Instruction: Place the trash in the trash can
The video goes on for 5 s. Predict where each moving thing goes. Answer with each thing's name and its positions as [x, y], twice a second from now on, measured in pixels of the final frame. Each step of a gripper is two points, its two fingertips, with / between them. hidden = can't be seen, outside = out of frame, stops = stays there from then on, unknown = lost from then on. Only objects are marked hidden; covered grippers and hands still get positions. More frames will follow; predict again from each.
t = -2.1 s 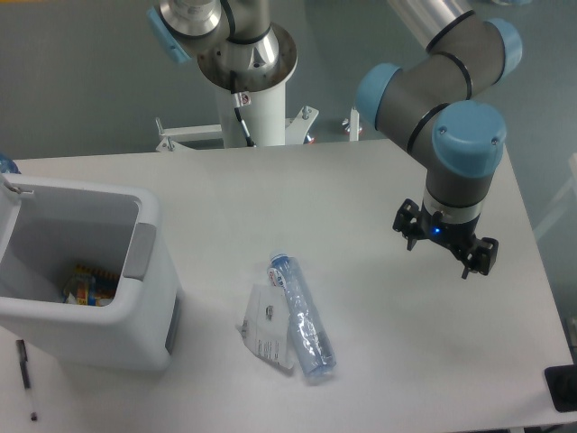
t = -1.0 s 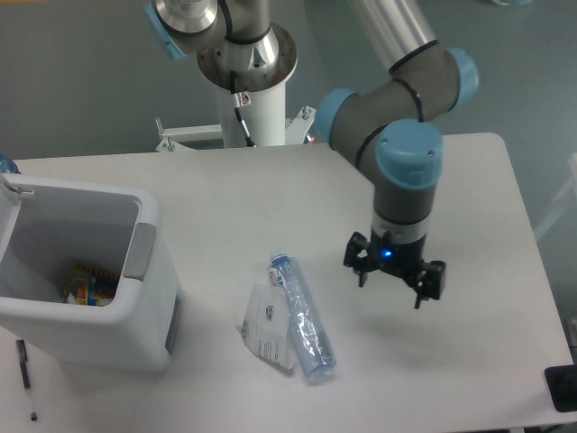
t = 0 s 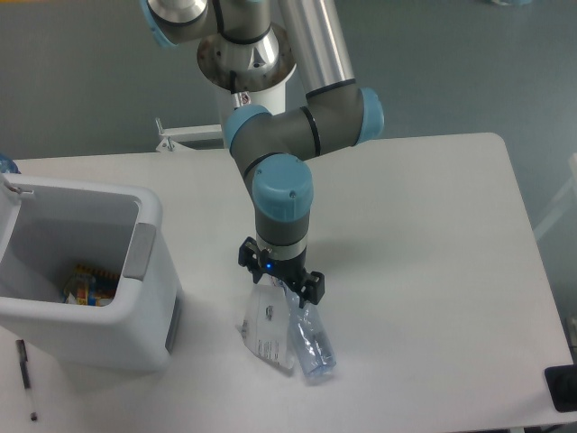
white plastic wrapper: [268, 327] [260, 329] [252, 331] [249, 328] [237, 321] [225, 313] [119, 274] [87, 264] [104, 278] [107, 281] [107, 281]
gripper: [300, 303]/[258, 279] [281, 298]/[271, 294] [279, 299]/[279, 299] [283, 299]/[283, 299] [285, 296]/[285, 296] [244, 271]/[244, 271] [141, 225]/[141, 225] [105, 221]/[52, 184] [145, 230]/[80, 190] [253, 295]/[183, 265] [342, 351]/[283, 341]

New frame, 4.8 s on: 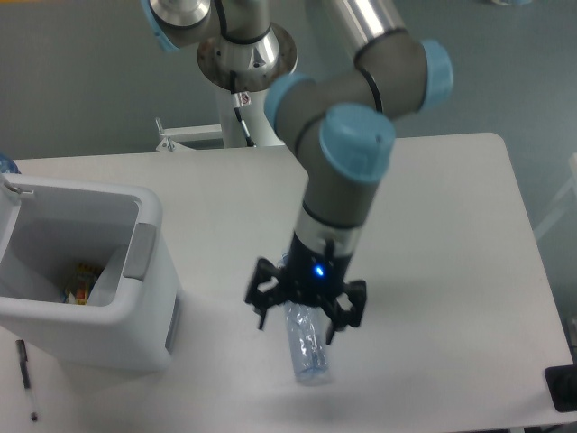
clear plastic bottle: [302, 318] [302, 318] [302, 318] [302, 318] [302, 317] [301, 316] [298, 317] [283, 323] [248, 325] [201, 316] [140, 290]
gripper: [323, 335]/[262, 322] [352, 377]/[292, 374] [361, 365]/[307, 363] [342, 366]/[290, 362] [332, 361]/[285, 357] [315, 357]/[301, 356] [312, 356]/[303, 355] [290, 369]/[280, 367] [257, 371]/[245, 368] [198, 352]/[183, 343] [132, 316]/[117, 304]

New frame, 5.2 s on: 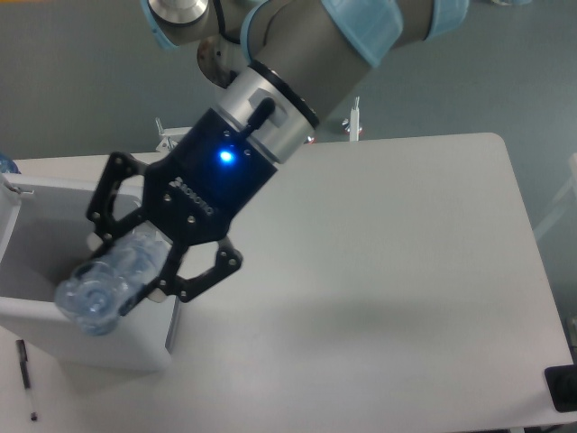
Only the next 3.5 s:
clear plastic bottle: [117, 279] [61, 278] [54, 274] [63, 262] stops
gripper: [112, 302]/[97, 289] [40, 304]/[22, 287] [79, 321]/[14, 255] [157, 330]/[89, 268] [377, 333]/[309, 291] [448, 331]/[383, 313] [438, 304]/[380, 282] [443, 299]/[386, 276]

